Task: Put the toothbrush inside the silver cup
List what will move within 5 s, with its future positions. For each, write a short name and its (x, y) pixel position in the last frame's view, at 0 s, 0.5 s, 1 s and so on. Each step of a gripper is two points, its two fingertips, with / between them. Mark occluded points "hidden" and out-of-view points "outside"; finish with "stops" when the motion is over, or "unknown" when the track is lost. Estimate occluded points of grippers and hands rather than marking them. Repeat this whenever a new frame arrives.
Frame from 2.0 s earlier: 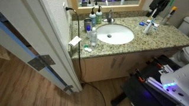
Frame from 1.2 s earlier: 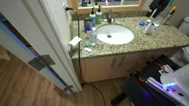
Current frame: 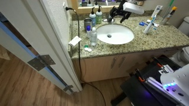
gripper: (120, 22)/(111, 21) (106, 20)/(97, 17) (104, 19)/(95, 15) (100, 23)/(92, 19) (99, 23)/(91, 18) (99, 25)/(91, 21) (100, 27)/(93, 25) (102, 21)/(93, 19) (105, 22)/(96, 20) (110, 21)/(100, 19) (130, 6)/(119, 5)

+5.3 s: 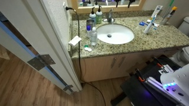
blue manual toothbrush: (149, 25) (149, 25) (149, 25) (149, 25) (149, 25) (149, 25) (149, 25) (149, 25) (149, 25) (149, 25) (152, 20)
gripper: (128, 7)/(117, 7) outside outside (170, 5)/(161, 1) (166, 7)/(159, 3) (161, 19)/(156, 15) (157, 24)/(153, 20) (150, 28)/(149, 24) (151, 28)/(151, 25) (151, 27)/(151, 26) (152, 26)/(152, 26)

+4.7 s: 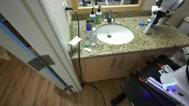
blue manual toothbrush: (149, 25) (154, 16) (151, 10) (145, 6) (141, 4) (130, 9) (116, 13) (103, 15) (98, 16) (92, 17) hidden
gripper: (151, 27)/(151, 26) (157, 20)/(157, 19) outside outside outside (130, 4)/(129, 4) (127, 4)/(126, 4) (110, 7)/(109, 6) (103, 6)/(102, 6) (97, 6)/(96, 5) (99, 11)/(98, 10)

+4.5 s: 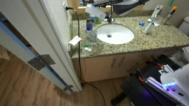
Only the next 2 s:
blue manual toothbrush: (92, 17) hidden hidden hidden (94, 21)
gripper: (97, 5)/(96, 5) (99, 11)/(98, 10) (96, 14)/(96, 14) (95, 18)/(91, 16) (98, 5)/(89, 0)

